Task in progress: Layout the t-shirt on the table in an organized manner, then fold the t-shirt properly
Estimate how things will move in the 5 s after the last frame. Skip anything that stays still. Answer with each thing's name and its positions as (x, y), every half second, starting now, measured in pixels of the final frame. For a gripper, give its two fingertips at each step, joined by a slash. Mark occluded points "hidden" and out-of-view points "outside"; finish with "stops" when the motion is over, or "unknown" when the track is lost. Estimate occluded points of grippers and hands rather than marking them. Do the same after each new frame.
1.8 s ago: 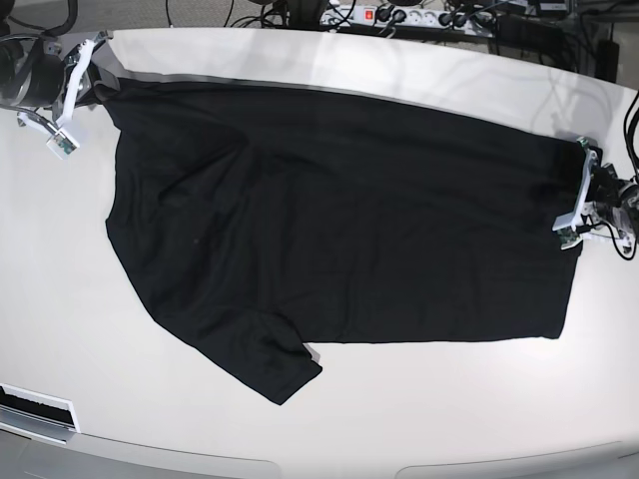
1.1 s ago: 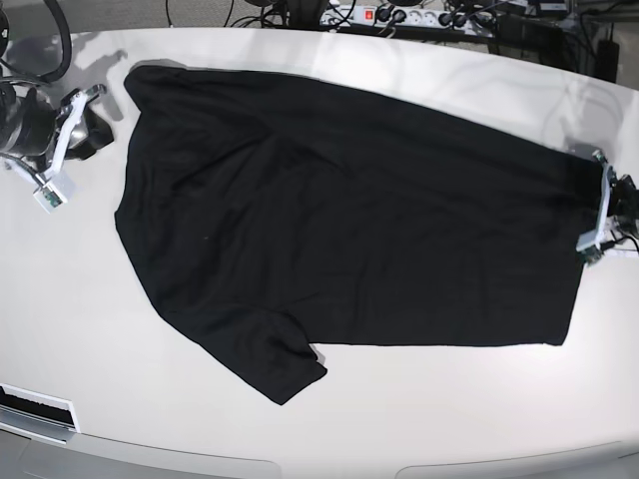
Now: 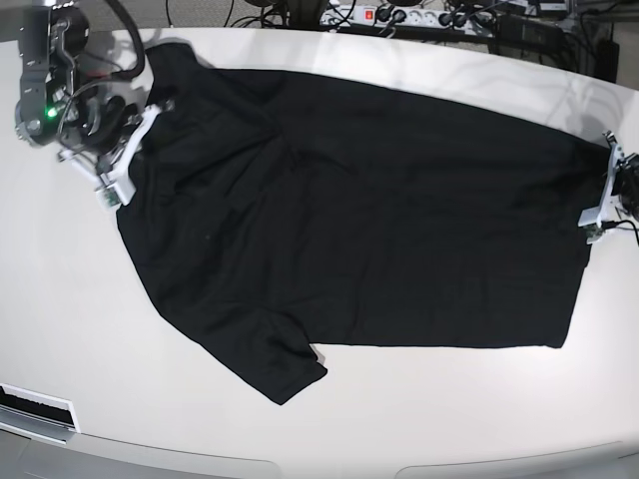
black t-shirt: (332, 219) (336, 219) (335, 223) (334, 228) (329, 230) (311, 221) (293, 213) (285, 184) (293, 173) (301, 166) (309, 164)
robot's left gripper: (613, 180)/(613, 179) (613, 199)/(612, 197) (609, 195)/(594, 168) (567, 159)/(552, 131) (536, 175)/(518, 149) (542, 181)/(523, 158) (495, 141)/(494, 140) (514, 109)/(512, 108) (529, 88)/(528, 86) (531, 70)/(530, 68) (551, 96)/(532, 73)
robot's right gripper: (159, 152)/(158, 153) (206, 148)/(205, 149) (235, 123)/(233, 124) (225, 114)/(224, 115) (178, 118)/(176, 119) (142, 95)/(141, 96) (154, 97)/(153, 98) (170, 50)/(169, 51) (153, 44)/(152, 45) stops

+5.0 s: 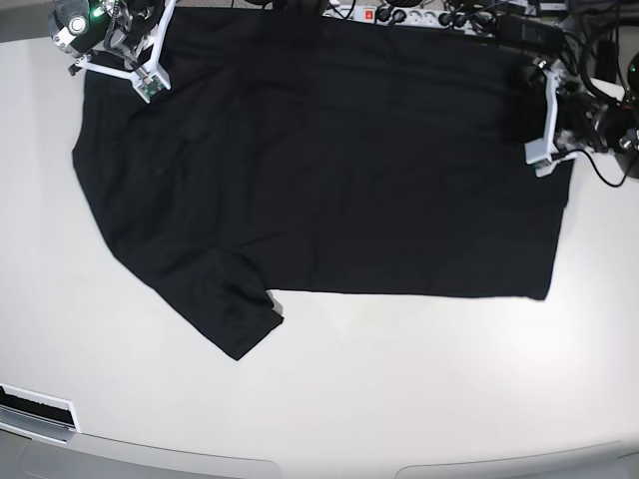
black t-shirt: (309, 164) (323, 167) (326, 167) (326, 167) (326, 167) (326, 167) (326, 167) (326, 167) (329, 174) (302, 176) (289, 176)
robot's left gripper: (551, 96)/(532, 73) (564, 102)/(545, 80) (637, 249)/(613, 238) (616, 279)/(597, 287) (601, 287)/(577, 299) (588, 260)/(564, 270) (567, 256)/(543, 265) (591, 270)/(566, 278) (595, 283)/(569, 290) (594, 282)/(568, 289) (557, 265)/(531, 272)
robot's right gripper: (154, 43)/(152, 44) (149, 74)/(147, 75) (178, 97)/(176, 98) (177, 91)/(176, 92) (178, 90)/(176, 91) (177, 90)/(176, 91) (177, 90)/(176, 91) (194, 117)/(192, 119) (188, 143)/(186, 144) (141, 128)/(140, 129) (144, 124)/(130, 131)

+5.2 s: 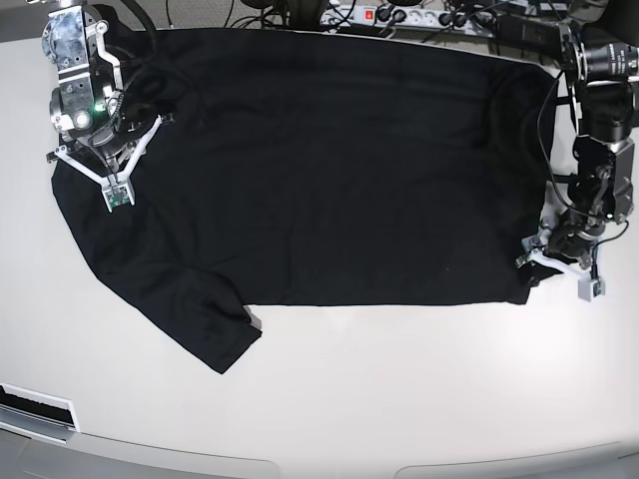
black t-shirt: (289, 176) (285, 169) (285, 167) (291, 167) (308, 168) (309, 168) (310, 168) (302, 192) (305, 184) (302, 170) (299, 157)
robot's left gripper: (552, 264)/(527, 271) (514, 283)/(486, 286) (507, 283)/(505, 284) (518, 278)/(517, 278) (539, 273)/(537, 273) (534, 272)/(532, 272) (532, 270)/(530, 271) (523, 319)/(522, 319) (549, 309)/(548, 309) (536, 263)/(535, 263) (556, 242)/(555, 242)
robot's right gripper: (144, 125)/(130, 131) (141, 117)/(127, 123) (146, 124)/(132, 131) (109, 256)/(83, 260) (120, 291)/(100, 288) (132, 275)/(111, 269) (133, 271)/(130, 270) (99, 321)/(96, 321) (93, 277)/(90, 278) (82, 248)/(79, 250) (79, 242)/(75, 244)

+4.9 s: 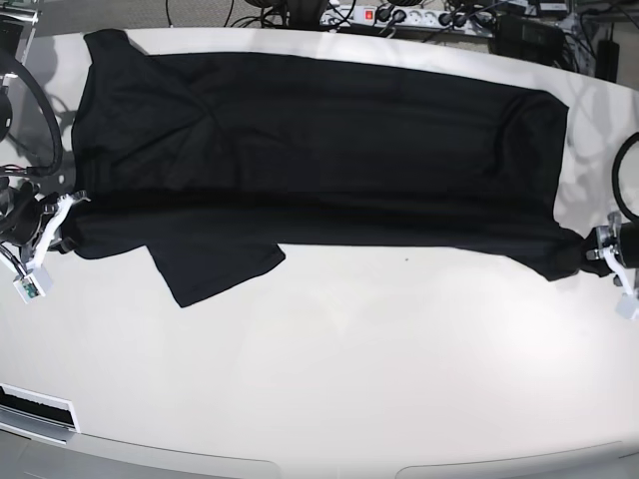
black t-shirt: (301, 159) (294, 149) (288, 141) (288, 141) (288, 141) (288, 141) (289, 143) (294, 134) stops
robot's left gripper: (561, 259)/(560, 259) (550, 213)/(550, 213) (548, 202)/(547, 203) (557, 180)/(543, 178) (540, 187)/(525, 186) (539, 186)/(524, 184) (539, 188)/(524, 187) (539, 188)/(524, 186) (536, 194)/(522, 193) stops
robot's right gripper: (81, 246)/(78, 248) (77, 222)/(74, 224) (77, 208)/(74, 210) (52, 210)/(23, 222) (130, 253)/(106, 254) (200, 266)/(180, 262) (199, 296)/(197, 296) (207, 140)/(205, 142) (173, 88)/(171, 90) (159, 71)/(157, 72) (160, 107)/(148, 116)

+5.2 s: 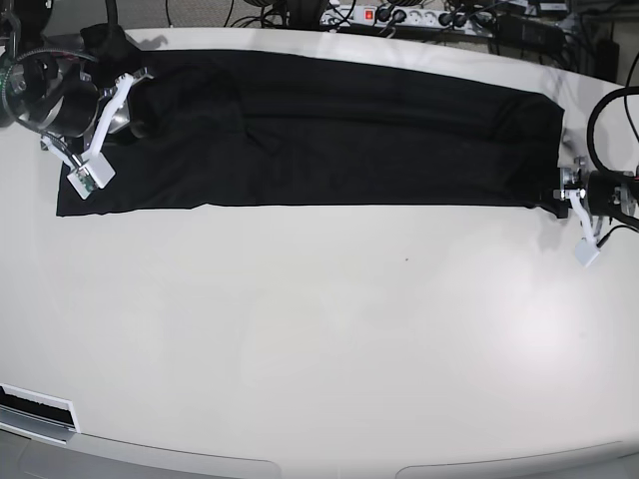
black t-shirt: (296, 133) (296, 133) (296, 133) (296, 133) (296, 133) (296, 133) (296, 133) (299, 133) (315, 137) (330, 140) (308, 139)
robot's left gripper: (536, 194)/(522, 193) (536, 194)/(522, 193) (536, 194)/(522, 193) (585, 240)/(575, 246) (575, 171)/(562, 176) (536, 174)/(523, 179) (558, 155)/(544, 159) (502, 124)/(492, 126) (533, 141)/(532, 141) (553, 173)/(551, 172) (489, 156)/(487, 153)
robot's right gripper: (163, 130)/(147, 141) (149, 192)/(132, 201) (182, 174)/(165, 185) (168, 126)/(167, 127) (169, 131)/(167, 132) (168, 128)/(167, 129) (173, 130)/(171, 131) (171, 141)/(170, 141) (171, 149)/(170, 149) (171, 157)/(170, 158) (172, 159)/(171, 160)

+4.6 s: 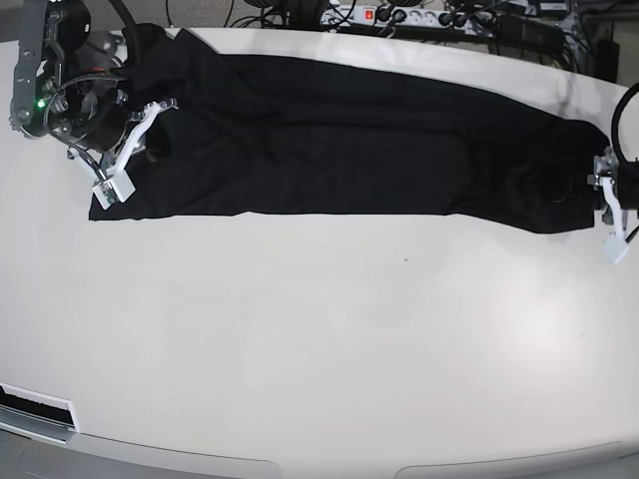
black t-shirt: (333, 141) (302, 138) (275, 136) (269, 135) (264, 134) (264, 134) (264, 134) (264, 134) (264, 134) (265, 134) (257, 134)
robot's left gripper: (548, 175)/(546, 175) (467, 153)/(466, 151) (402, 160)/(400, 158) (390, 171)/(383, 159) (490, 222)/(489, 221) (542, 204)/(541, 204) (549, 209)/(549, 208) stops
robot's right gripper: (172, 157)/(170, 158) (172, 160)/(171, 160) (172, 154)/(171, 154) (172, 152)/(170, 153) (169, 192)/(158, 197) (118, 156)/(93, 154) (138, 132)/(120, 129) (139, 141)/(123, 137) (144, 147)/(132, 143) (156, 141)/(141, 136) (182, 137)/(178, 136)

